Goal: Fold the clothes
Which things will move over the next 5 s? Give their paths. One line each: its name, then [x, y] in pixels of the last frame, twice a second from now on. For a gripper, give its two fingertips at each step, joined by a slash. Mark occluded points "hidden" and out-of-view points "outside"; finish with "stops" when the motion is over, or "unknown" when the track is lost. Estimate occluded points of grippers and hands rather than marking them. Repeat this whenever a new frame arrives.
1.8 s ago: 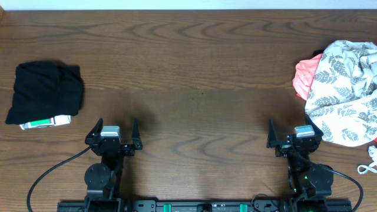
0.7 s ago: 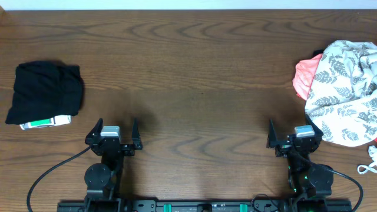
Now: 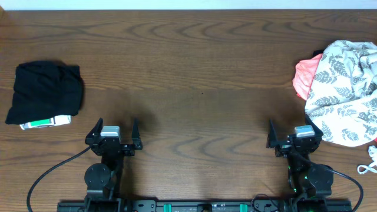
pink printed t-shirt: [327, 82] [327, 82] [327, 82] [327, 82] [327, 82] [327, 82] [327, 82] [335, 79] [344, 78] [348, 87] [353, 97]
white fern-print garment: [348, 93] [348, 93] [348, 93] [348, 93] [348, 93] [348, 93] [348, 93] [355, 96] [363, 100] [365, 104] [367, 109]
robot's left gripper: [103, 120]/[134, 121] [109, 124]/[138, 123] [103, 119]/[135, 116] [106, 112]/[138, 110] [111, 110]/[141, 107] stops
robot's right gripper: [270, 120]/[303, 115] [269, 124]/[299, 122] [277, 128]/[311, 130] [280, 85]/[312, 87] [281, 65]/[305, 66] [288, 63]/[309, 65] [301, 71]/[301, 71] [349, 34]/[349, 34] outside outside outside

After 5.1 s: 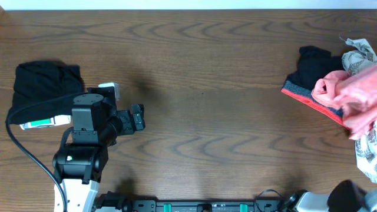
pink printed t-shirt: [353, 98] [340, 71] [263, 59] [232, 77] [259, 107] [259, 107] [259, 107] [260, 107] [261, 107] [257, 107] [251, 107]
robot's left gripper: [113, 108]/[142, 106] [122, 93]/[151, 94] [133, 92]/[162, 95] [140, 88]/[168, 92] [144, 88]/[172, 93] [174, 104]/[198, 114] [183, 112]/[206, 124] [188, 105]/[206, 113] [190, 110]/[207, 118] [194, 111]/[208, 118] [199, 114]/[200, 115]
robot's right gripper: outside outside outside [292, 16]/[292, 16] [315, 43]/[315, 43] [316, 46]/[316, 46] stops

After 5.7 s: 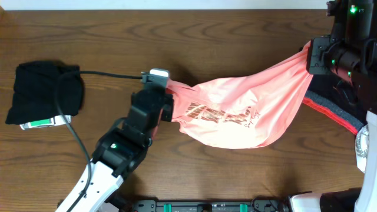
pink printed t-shirt: [242, 106] [233, 95] [237, 102] [227, 105] [227, 109] [227, 113] [226, 105] [225, 97] [223, 94] [219, 92] [219, 92]
robot's left gripper: [161, 84]/[162, 85] [124, 70]/[125, 70] [99, 74]/[100, 74] [76, 89]/[77, 89] [77, 93]/[78, 93] [73, 97]/[74, 97] [112, 67]/[113, 67] [121, 50]/[121, 50] [125, 47]/[127, 46] [108, 55]/[135, 49] [107, 78]/[137, 74]
robot's right gripper: [319, 46]/[319, 46] [337, 48]/[337, 48] [370, 54]/[370, 54] outside outside outside [327, 34]/[327, 34] [301, 27]/[301, 27] [277, 29]/[283, 29] [267, 36]/[296, 34] [297, 55]/[333, 60]

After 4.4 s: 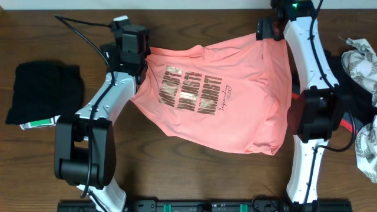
pink printed t-shirt: [219, 92] [219, 92] [219, 92] [219, 92] [219, 92] [211, 97] [204, 101] stops
robot's left gripper: [108, 47]/[135, 40] [103, 77]/[134, 73] [103, 82]/[130, 77] [116, 79]/[135, 80] [133, 86]/[134, 86] [108, 75]/[109, 74] [101, 93]/[105, 88] [100, 109]/[105, 104] stops
robot's right gripper: [264, 34]/[292, 33] [294, 52]/[330, 56] [295, 57]/[330, 63] [295, 57]/[330, 63] [295, 57]/[330, 63] [295, 57]/[330, 63] [294, 58]/[328, 63] [269, 100]/[299, 102] [243, 143]/[268, 139] [248, 150]/[269, 147] [252, 157]/[270, 156]

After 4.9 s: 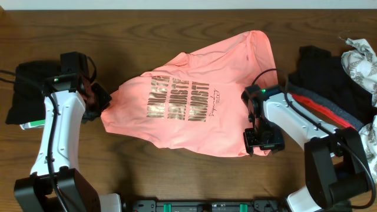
pink printed t-shirt: [204, 101] [204, 101] [204, 99] [206, 97] [211, 97] [212, 97] [212, 97] [213, 97] [216, 90] [206, 86] [204, 86]
robot's left gripper: [98, 110]/[103, 105] [98, 110]/[103, 105] [98, 110]/[103, 105] [98, 110]/[103, 105] [110, 128]/[120, 120] [119, 139]/[131, 130] [118, 136]/[130, 128] [133, 129]/[134, 129] [129, 97]/[130, 97] [109, 70]/[109, 70] [99, 66]/[99, 66]
robot's right gripper: [252, 155]/[271, 154] [258, 155]/[258, 155] [259, 151]/[259, 151] [296, 127]/[296, 127] [301, 128]/[301, 128] [301, 129]/[301, 129] [301, 129]/[301, 129] [301, 129]/[301, 129] [303, 109]/[303, 109] [316, 81]/[316, 81] [337, 74]/[337, 74]

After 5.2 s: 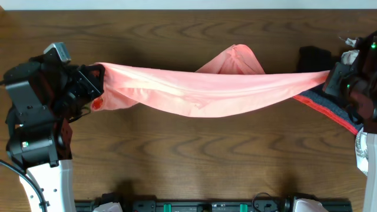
pink printed t-shirt: [206, 87] [198, 72] [207, 32] [209, 51] [203, 86] [204, 90] [201, 89] [198, 88] [204, 72] [219, 85] [227, 114]
robot's left gripper: [101, 67]/[101, 67] [103, 30]/[103, 30] outside [106, 53]/[107, 53] [107, 85]/[108, 85] [109, 87]/[109, 87] [101, 88]/[101, 88] [101, 85]/[101, 85] [98, 51]/[98, 51] [84, 59]/[85, 59] [87, 51]/[87, 51]
robot's right gripper: [337, 74]/[337, 74] [303, 46]/[303, 46] outside [327, 49]/[327, 49] [311, 102]/[311, 102] [303, 100]/[303, 100] [288, 92]/[288, 92] [285, 97]/[285, 97] [316, 51]/[316, 51] outside outside

